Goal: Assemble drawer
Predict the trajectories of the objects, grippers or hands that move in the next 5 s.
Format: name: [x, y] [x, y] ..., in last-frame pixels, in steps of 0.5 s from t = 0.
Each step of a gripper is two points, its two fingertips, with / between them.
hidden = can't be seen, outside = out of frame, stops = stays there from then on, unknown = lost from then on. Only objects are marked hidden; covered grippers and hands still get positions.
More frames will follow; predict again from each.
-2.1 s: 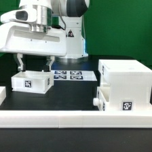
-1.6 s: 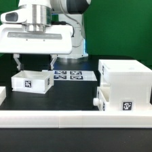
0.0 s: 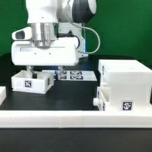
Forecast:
small white drawer with knob: [33, 82] [33, 82] [33, 82] [32, 82] [34, 81] [38, 78] [45, 72] [49, 73] [56, 74] [63, 77] [68, 80]
gripper: [35, 80]/[55, 80] [38, 82]/[58, 83] [38, 84]/[58, 85] [44, 84]/[51, 84] [47, 84]/[48, 84] [57, 77]/[58, 77] [61, 72]/[63, 72] [60, 73]/[61, 73] [61, 73]/[61, 72] [62, 75]/[62, 75] [62, 76]/[63, 76]

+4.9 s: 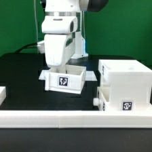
small white drawer with knob: [66, 79] [76, 81] [79, 82] [81, 84] [83, 84] [86, 85] [89, 85] [91, 86] [91, 87] [92, 87] [92, 88]
gripper: [62, 76]/[63, 76] [65, 78]/[65, 77] [68, 79]/[68, 78] [71, 81]/[71, 80] [72, 81]/[72, 80] [75, 81]/[75, 81] [79, 82]/[78, 82] [79, 83]/[79, 83] [81, 84]/[81, 83] [82, 84]/[81, 80] [73, 71]/[71, 65]

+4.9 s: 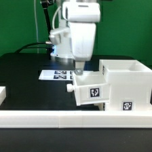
small white drawer with knob: [92, 88] [92, 88] [93, 88] [95, 87] [97, 87] [97, 87] [97, 86] [102, 86] [111, 86] [119, 86] [120, 86]
gripper: [78, 73]/[75, 67] [60, 72]/[59, 66] [63, 85]/[62, 76] [66, 84]/[68, 75] [68, 82]/[70, 73] [72, 82]/[69, 73] [72, 81]/[69, 71] [81, 80]/[78, 71] [86, 80]/[83, 72] [97, 81]/[92, 71] [92, 80]/[87, 70]

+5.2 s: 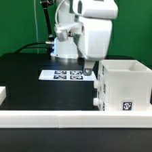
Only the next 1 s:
gripper: [86, 74]/[81, 66] [78, 66]/[74, 61] [78, 67]/[74, 61]

